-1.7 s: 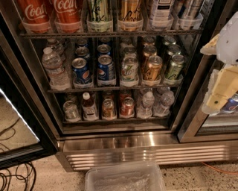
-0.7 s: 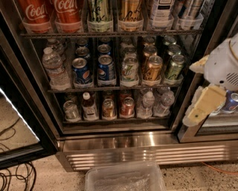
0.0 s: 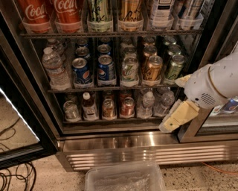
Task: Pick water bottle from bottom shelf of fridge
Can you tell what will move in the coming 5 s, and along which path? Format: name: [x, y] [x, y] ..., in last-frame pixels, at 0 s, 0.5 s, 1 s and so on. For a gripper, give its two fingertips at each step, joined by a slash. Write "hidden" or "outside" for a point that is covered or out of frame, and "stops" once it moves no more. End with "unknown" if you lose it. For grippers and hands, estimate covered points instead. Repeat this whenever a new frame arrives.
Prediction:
robot gripper: [161, 129]/[176, 81] [156, 131]/[170, 85] [141, 140]/[159, 97] [128, 145]/[150, 105] [127, 141]/[151, 103] [126, 143]/[153, 109] [124, 142]/[155, 113] [122, 140]/[155, 116] [121, 140]/[154, 117] [122, 137]/[155, 116] [122, 133]/[157, 115]

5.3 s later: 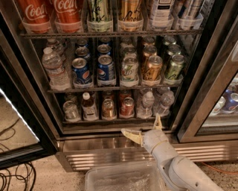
robot gripper: [122, 130]/[157, 114] [121, 128]/[157, 113] [120, 125]/[157, 113] [125, 123]/[158, 113] [130, 120]/[157, 113] [135, 118]/[156, 112] [139, 115]/[158, 110] [138, 112]/[156, 107] [137, 109]/[155, 104] [137, 106]/[154, 102] [138, 103]/[154, 100]

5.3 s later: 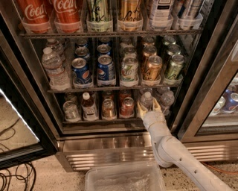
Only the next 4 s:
clear plastic water bottle: [145, 105] [146, 104] [147, 103] [147, 103] [147, 106] [147, 109] [147, 111] [145, 111] [143, 111]
robot gripper: [138, 101]/[154, 98] [139, 100]/[155, 97] [140, 98]/[155, 95] [140, 98]/[156, 95] [141, 101]/[156, 98] [141, 104]/[156, 101] [142, 106]/[157, 102] [139, 107]/[154, 102] [137, 107]/[152, 102]

